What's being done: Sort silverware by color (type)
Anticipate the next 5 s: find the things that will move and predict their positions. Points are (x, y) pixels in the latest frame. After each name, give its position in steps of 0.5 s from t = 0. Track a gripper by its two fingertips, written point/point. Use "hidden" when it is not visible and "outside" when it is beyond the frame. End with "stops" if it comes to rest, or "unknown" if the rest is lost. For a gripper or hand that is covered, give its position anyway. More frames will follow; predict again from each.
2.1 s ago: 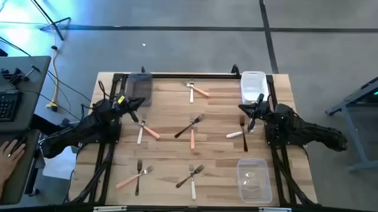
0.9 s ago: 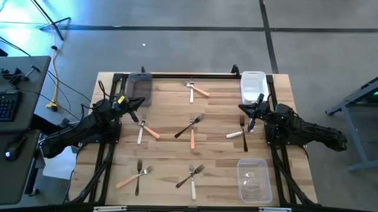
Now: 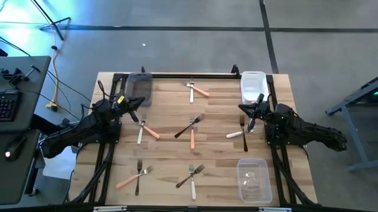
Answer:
robot's left gripper: (145, 98)/(145, 98) (147, 101)/(147, 101) (158, 103)/(158, 103) (175, 106)/(175, 106) (181, 116)/(181, 117) (184, 120)/(186, 124) (187, 121)/(188, 126) (187, 124)/(188, 129) (187, 125)/(188, 129) (187, 127)/(187, 128) (186, 126)/(186, 126)

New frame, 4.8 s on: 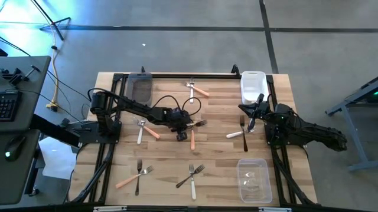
black-handled fork: (191, 127) (186, 116) (159, 88) (145, 84) (143, 87) (143, 89) (142, 90) (141, 91) (141, 91) stops
robot's left gripper: (186, 127)/(186, 127) (184, 119)/(184, 119) (156, 90)/(157, 90) (144, 91)/(144, 91) (141, 93)/(141, 93) (140, 90)/(140, 90) (140, 92)/(140, 92) (139, 90)/(139, 90) (140, 90)/(140, 90) (141, 94)/(141, 94) (140, 96)/(140, 96)

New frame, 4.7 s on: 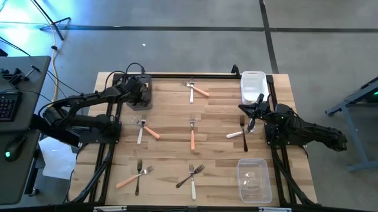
robot's left gripper: (140, 96)/(140, 96) (140, 96)/(140, 96) (138, 94)/(141, 96) (141, 90)/(143, 91) (142, 93)/(143, 93) (143, 89)/(143, 89) (140, 91)/(140, 91) (141, 88)/(141, 88) (141, 82)/(141, 82) (148, 79)/(148, 79) (151, 77)/(151, 77)

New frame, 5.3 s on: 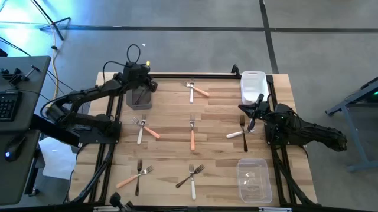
robot's left gripper: (155, 77)/(155, 77) (164, 91)/(164, 91) (164, 97)/(164, 97) stops
robot's right gripper: (238, 106)/(238, 106) (238, 107)/(238, 107) (238, 107)/(238, 107) (237, 100)/(237, 100) (226, 89)/(226, 89) (214, 86)/(216, 83) (204, 89)/(208, 83) (196, 92)/(201, 86) (201, 95)/(204, 89) (207, 97)/(209, 94) (212, 97)/(213, 96)

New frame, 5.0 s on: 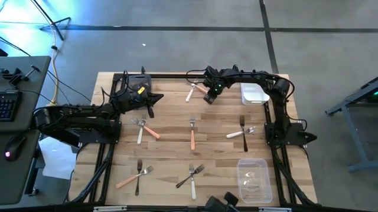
pink-handled fork: (201, 89) (210, 93) (215, 78) (230, 79) (245, 81) (259, 82) (258, 83) (257, 84) (255, 86) (254, 88) (253, 89)
white-handled fork: (192, 91) (199, 95) stops
robot's right gripper: (212, 97)/(213, 96) (222, 103)/(223, 101) (224, 93)/(226, 91) (253, 96)/(256, 95) (258, 101)/(261, 100) (258, 99)/(261, 99) (262, 99)/(264, 98) (259, 97)/(262, 97) (256, 99)/(258, 100) (247, 98)/(249, 99) (244, 96)/(250, 98)

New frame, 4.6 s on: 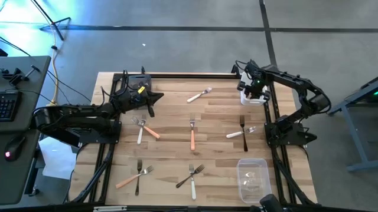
robot's left gripper: (164, 94)/(164, 94) (164, 94)/(164, 94) (164, 95)/(164, 95) (164, 95)/(164, 95) (168, 104)/(168, 104) (174, 130)/(174, 130) (162, 139)/(162, 139) (146, 134)/(147, 135) (174, 139)/(174, 139) stops
robot's right gripper: (246, 98)/(249, 99) (245, 93)/(251, 95) (247, 84)/(248, 84) (240, 89)/(240, 89) (219, 115)/(219, 115) (215, 114)/(215, 114) (215, 112)/(215, 112) (215, 112)/(215, 112) (230, 126)/(230, 126) (236, 132)/(238, 127) (236, 136)/(236, 129)

